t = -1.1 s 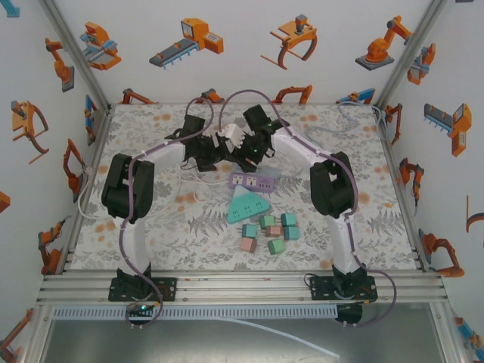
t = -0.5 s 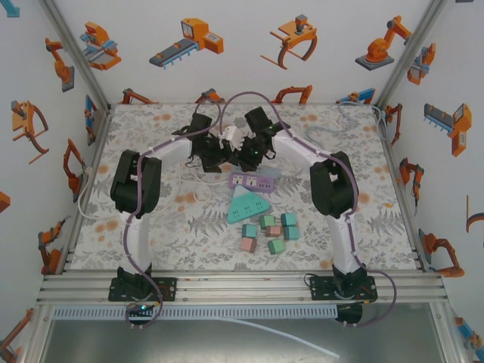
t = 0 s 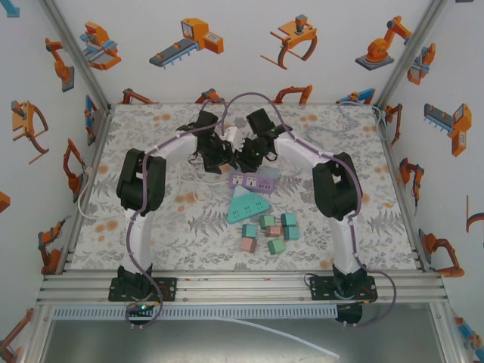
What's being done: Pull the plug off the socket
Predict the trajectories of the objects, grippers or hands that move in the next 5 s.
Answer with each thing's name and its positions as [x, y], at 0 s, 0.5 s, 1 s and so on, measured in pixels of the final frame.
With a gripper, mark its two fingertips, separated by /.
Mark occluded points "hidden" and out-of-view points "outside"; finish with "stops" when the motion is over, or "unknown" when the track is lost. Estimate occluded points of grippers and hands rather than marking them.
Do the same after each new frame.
pink cube plug: hidden hidden hidden hidden hidden hidden hidden [278, 185] [297, 223] [296, 240] [296, 245]
robot's left gripper: [221, 163]/[234, 159] [220, 164]/[232, 160] [219, 164]/[231, 161] [218, 163]/[231, 161] [218, 163]/[232, 161] [218, 163]/[232, 161] [218, 163]/[232, 160] [203, 155]/[220, 153] [212, 171]/[228, 175] [220, 193]/[235, 207] [215, 197]/[231, 213]
robot's right gripper: [234, 165]/[237, 155] [234, 165]/[238, 156] [235, 164]/[238, 155] [235, 164]/[238, 155] [235, 166]/[237, 157] [231, 151]/[234, 141] [240, 149]/[246, 140] [273, 178]/[282, 169] [297, 212]/[305, 208] [300, 225]/[308, 231] [302, 233]/[308, 242]

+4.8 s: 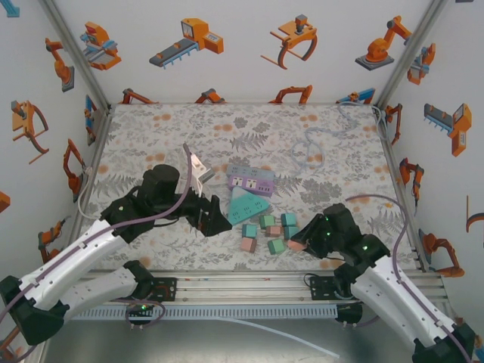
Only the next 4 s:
robot's left gripper: [217, 197]/[232, 212] [214, 196]/[230, 212] [213, 195]/[230, 211] [212, 194]/[229, 210] [176, 182]/[203, 190] [120, 188]/[149, 179] [122, 183]/[148, 176] [131, 174]/[156, 168] [132, 173]/[157, 168]
robot's right gripper: [301, 228]/[308, 236] [303, 234]/[308, 245] [302, 233]/[306, 243] [304, 232]/[311, 248] [318, 190]/[338, 204] [346, 186]/[372, 197] [336, 174]/[361, 181] [331, 168]/[356, 173] [330, 168]/[355, 173]

